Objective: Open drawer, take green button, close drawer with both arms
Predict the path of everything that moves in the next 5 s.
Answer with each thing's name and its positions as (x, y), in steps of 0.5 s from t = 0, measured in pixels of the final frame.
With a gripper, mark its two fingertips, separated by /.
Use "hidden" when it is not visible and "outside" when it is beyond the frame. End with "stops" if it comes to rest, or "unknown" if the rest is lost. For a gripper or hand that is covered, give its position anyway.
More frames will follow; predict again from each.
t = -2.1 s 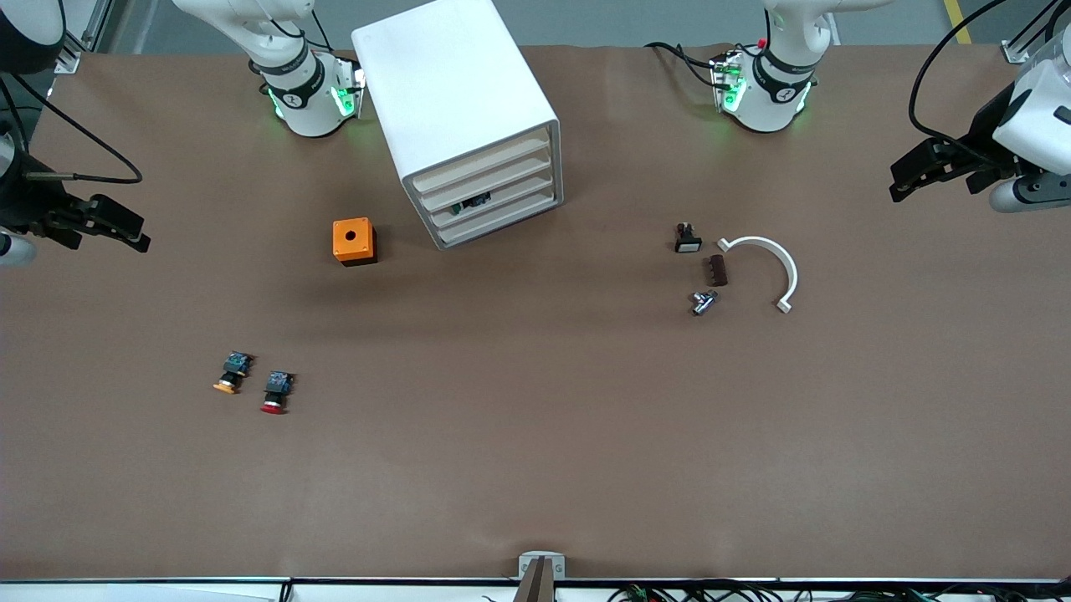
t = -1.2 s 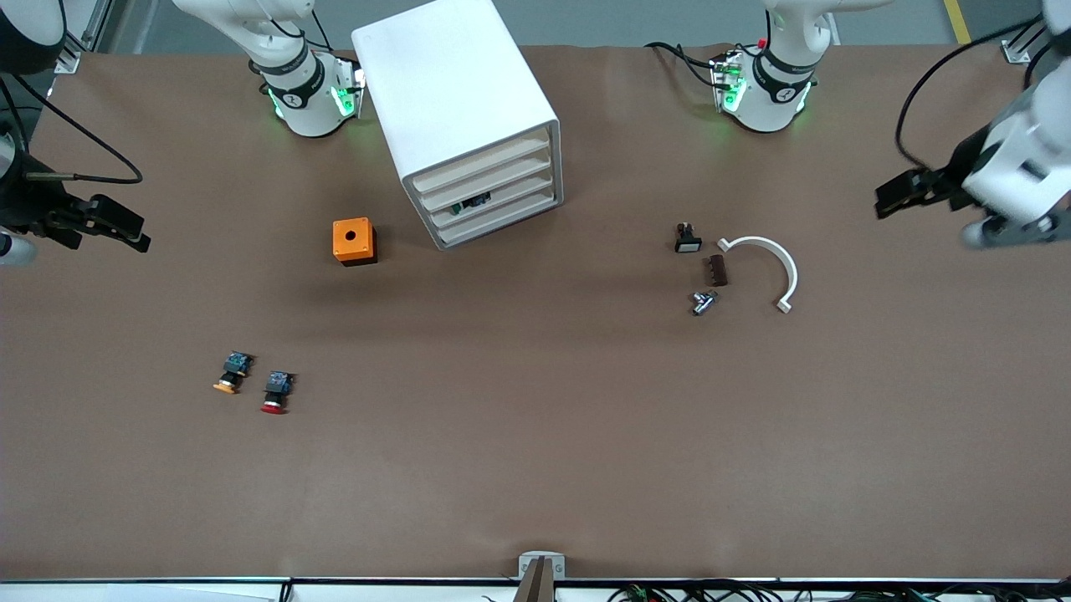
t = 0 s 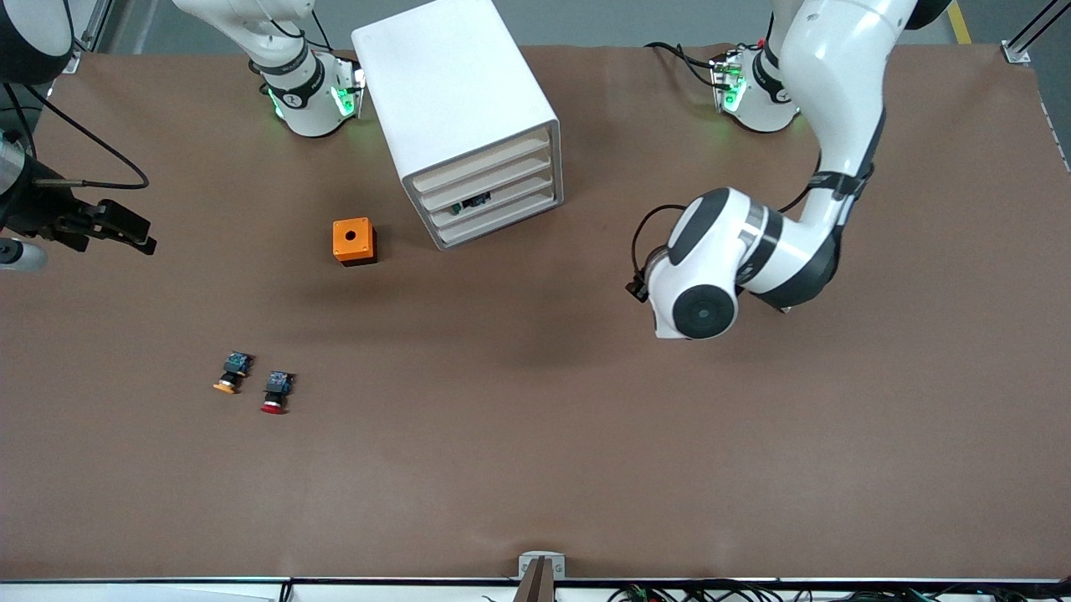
white drawer: (482, 177) (482, 177) (482, 177) (482, 177) (482, 178) (483, 181) (491, 202) (501, 229) stops
green button: (470, 202) (470, 202) (470, 202) (470, 202) (471, 203) (473, 206) (483, 231) (493, 263) stops
robot's left gripper: (640, 271)/(674, 234) (579, 250)/(594, 209) (543, 233)/(545, 202) (526, 219)/(523, 195) (509, 208)/(505, 188) (504, 197)/(503, 192) (519, 235)/(518, 230) (531, 269)/(530, 263) (547, 305)/(541, 275) (596, 329)/(592, 285) (653, 333)/(661, 282)
robot's right gripper: (88, 246)/(151, 249) (93, 247)/(155, 249) (94, 245)/(156, 248) (95, 244)/(157, 246) (96, 242)/(158, 245) (99, 237)/(160, 243) (127, 233)/(185, 247) (204, 248)/(257, 266) (318, 246)/(364, 275) (410, 258)/(446, 292) (472, 257)/(503, 289)

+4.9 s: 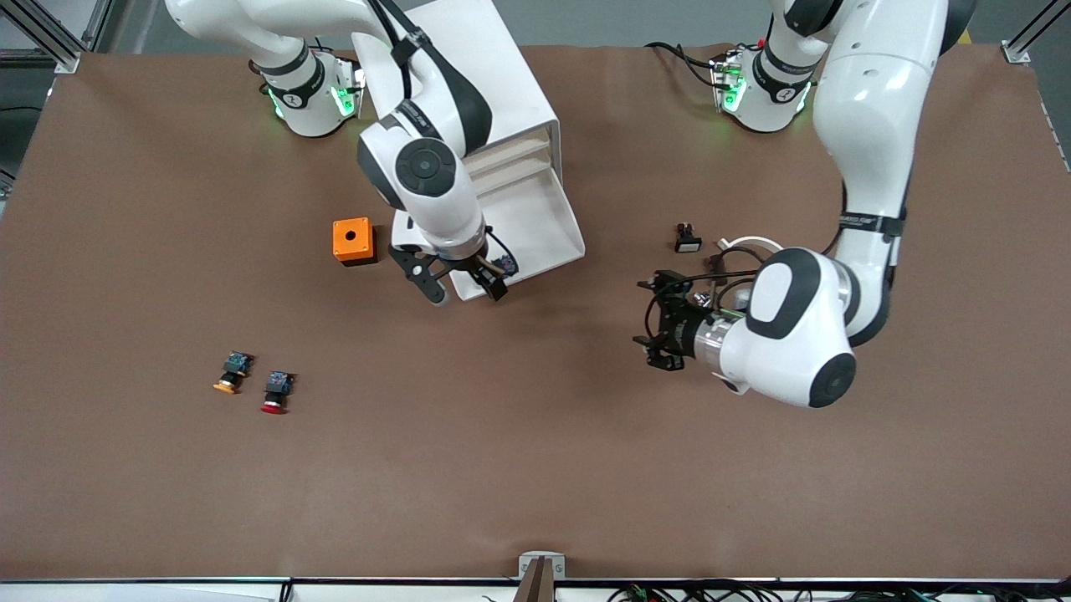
white drawer: (504, 234) (504, 234) (504, 234) (504, 234) (504, 234) (504, 234) (495, 210) (482, 178) stops
green button: (495, 269) (495, 269) (495, 269) (494, 275) (446, 311) (358, 362) (311, 390) (319, 391) stops
robot's left gripper: (635, 335)/(639, 285) (671, 328)/(689, 279) (651, 331)/(678, 287) (595, 325)/(634, 293) (562, 313)/(604, 292) (529, 294)/(570, 279) (504, 263)/(545, 250) (482, 223)/(521, 208) (493, 251)/(533, 232) (623, 327)/(664, 295) (721, 312)/(772, 281)
robot's right gripper: (461, 258)/(492, 292) (484, 252)/(513, 283) (492, 260)/(508, 276) (495, 263)/(509, 277) (446, 299)/(464, 311) (351, 350)/(372, 355) (302, 380)/(323, 381) (308, 386)/(328, 387) (286, 393)/(322, 396) (230, 388)/(278, 394) (134, 339)/(189, 341)

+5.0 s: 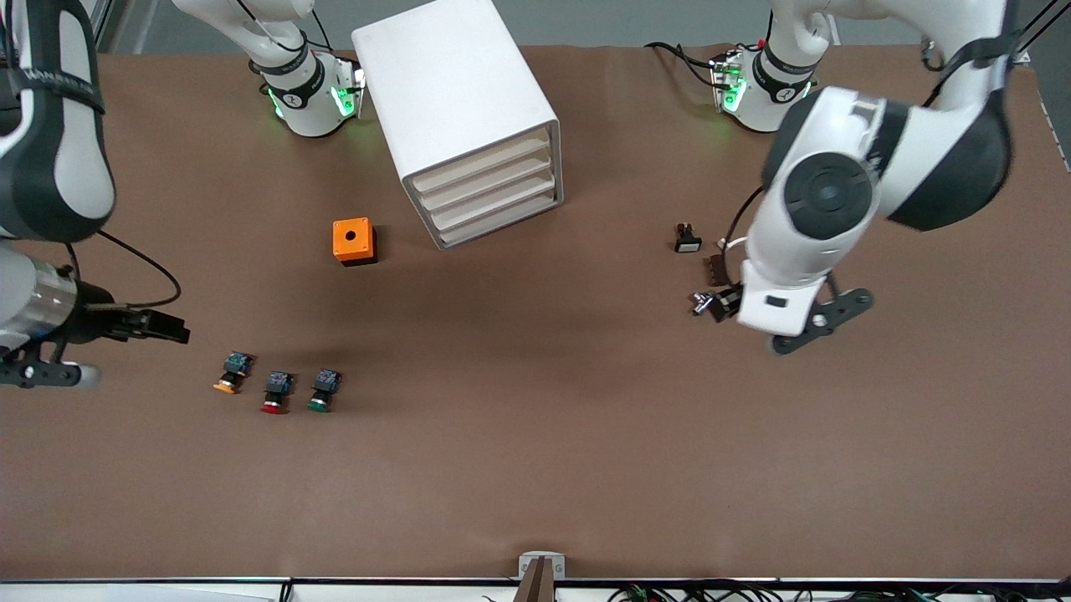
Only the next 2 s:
robot's left gripper: (725, 312)/(776, 281) (837, 279)/(901, 253) (896, 225)/(970, 214) (909, 189)/(982, 183) (891, 188)/(961, 185)
robot's right gripper: (132, 337)/(187, 339) (78, 263)/(142, 265) (82, 228)/(146, 229) stops

